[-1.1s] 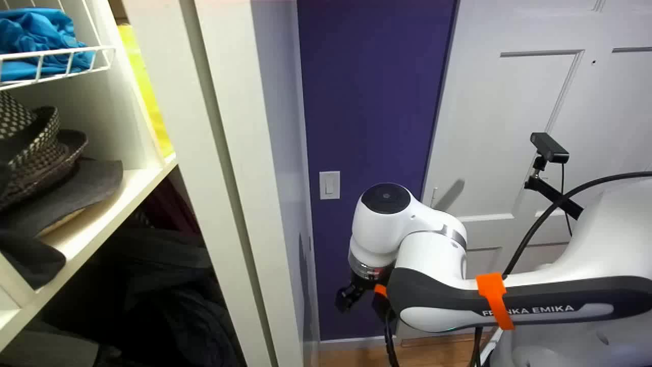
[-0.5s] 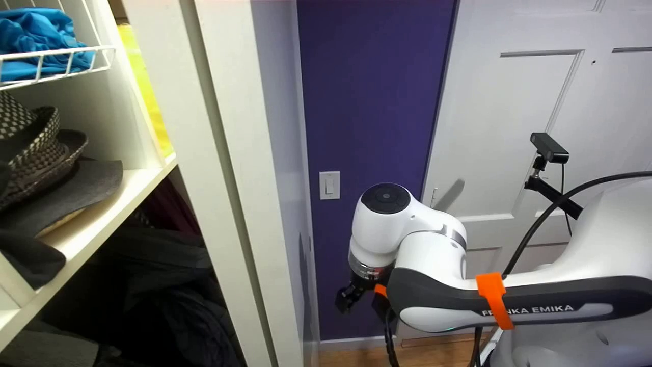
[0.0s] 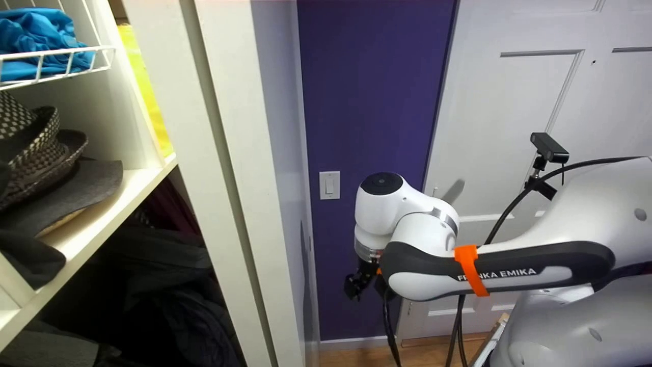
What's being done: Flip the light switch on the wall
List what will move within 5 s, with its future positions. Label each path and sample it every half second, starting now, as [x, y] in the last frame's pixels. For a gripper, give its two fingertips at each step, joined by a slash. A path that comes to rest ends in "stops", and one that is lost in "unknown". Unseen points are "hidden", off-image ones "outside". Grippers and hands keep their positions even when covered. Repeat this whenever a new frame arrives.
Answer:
gripper: [383, 278]/[358, 296] [396, 247]/[373, 265] [399, 245]/[377, 262] [404, 224]/[384, 241] [394, 215]/[372, 226] [392, 211]/[370, 221] [384, 202]/[362, 210] [375, 194]/[352, 199] [363, 188]/[344, 191] [346, 190]/[338, 191] [337, 197]/[337, 197]

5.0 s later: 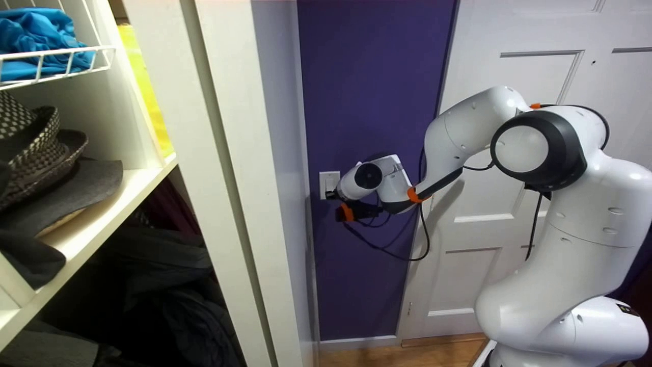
gripper: [337, 197]/[337, 197] [332, 198]/[332, 198] [330, 197]/[330, 197] [330, 194]/[330, 194] [330, 194]/[330, 194] [331, 194]/[331, 194] [331, 194]/[331, 194] [334, 191]/[327, 192] [337, 193]/[319, 196] [350, 202]/[329, 208] [359, 204]/[338, 211]

